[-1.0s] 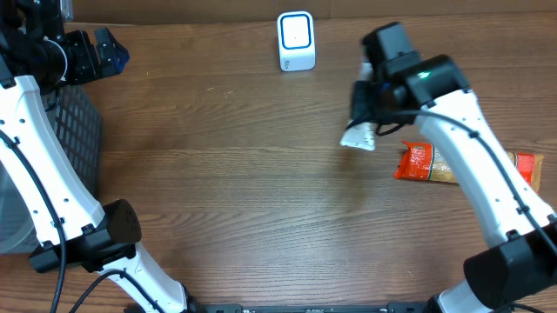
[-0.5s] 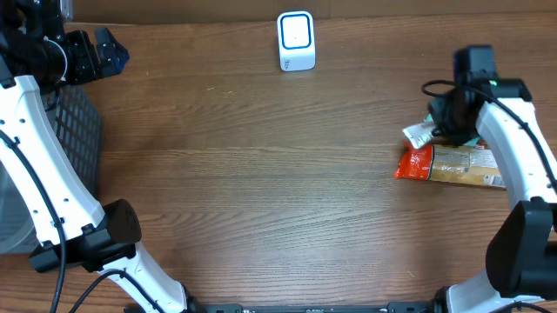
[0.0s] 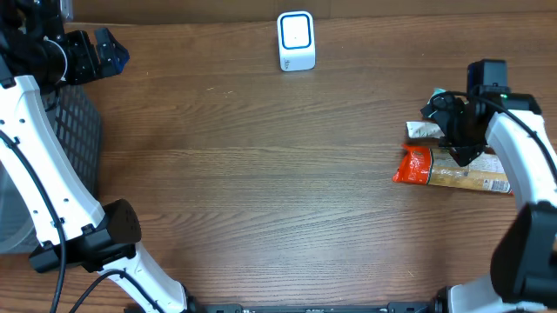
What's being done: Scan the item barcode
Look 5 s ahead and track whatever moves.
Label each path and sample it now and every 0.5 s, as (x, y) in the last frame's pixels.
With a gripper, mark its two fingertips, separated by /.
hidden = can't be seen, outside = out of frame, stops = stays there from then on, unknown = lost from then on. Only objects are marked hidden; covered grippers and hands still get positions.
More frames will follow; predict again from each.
left gripper: (105, 30)/(127, 57) (105, 30)/(127, 57) (105, 30)/(127, 57) (105, 29)/(127, 57) (105, 29)/(127, 57) (106, 29)/(128, 57) (107, 31)/(129, 58) (108, 32)/(129, 59) (146, 116)/(163, 139) (184, 199)/(193, 230) (153, 165)/(215, 177)
right gripper: (433, 108)/(454, 150) (423, 121)/(455, 146) (414, 133)/(456, 141) (407, 147)/(457, 142) (412, 166)/(459, 164) (413, 173)/(460, 172) stops

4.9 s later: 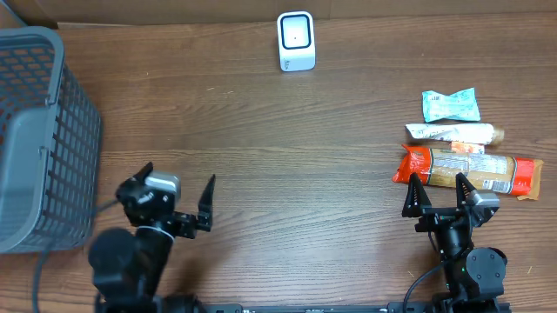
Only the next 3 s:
left gripper: (150, 163)/(213, 175) (167, 172)/(224, 188) (175, 178)/(228, 194) (168, 177)/(222, 190) (161, 177)/(217, 187) stops

